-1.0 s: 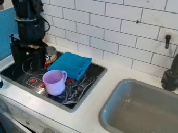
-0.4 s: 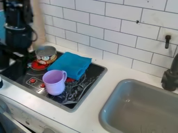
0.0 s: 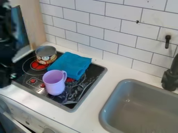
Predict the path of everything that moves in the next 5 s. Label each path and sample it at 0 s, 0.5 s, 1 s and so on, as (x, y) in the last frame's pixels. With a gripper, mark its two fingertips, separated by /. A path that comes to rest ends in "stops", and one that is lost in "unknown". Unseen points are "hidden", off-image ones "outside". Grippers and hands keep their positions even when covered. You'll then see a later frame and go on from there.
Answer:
black robot gripper: (0, 81)/(3, 87) (0, 81)/(0, 88) (0, 81)/(2, 87) (0, 81)/(0, 87) (0, 81)/(0, 87) stops

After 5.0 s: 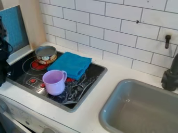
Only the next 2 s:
small dark bottle with white base: hidden (11, 70) (51, 50) (78, 53) (95, 71)
black robot gripper: (0, 81)/(0, 86) (8, 72)/(14, 75) (47, 52)/(55, 56) (73, 55)/(81, 58) (91, 73)/(98, 76)

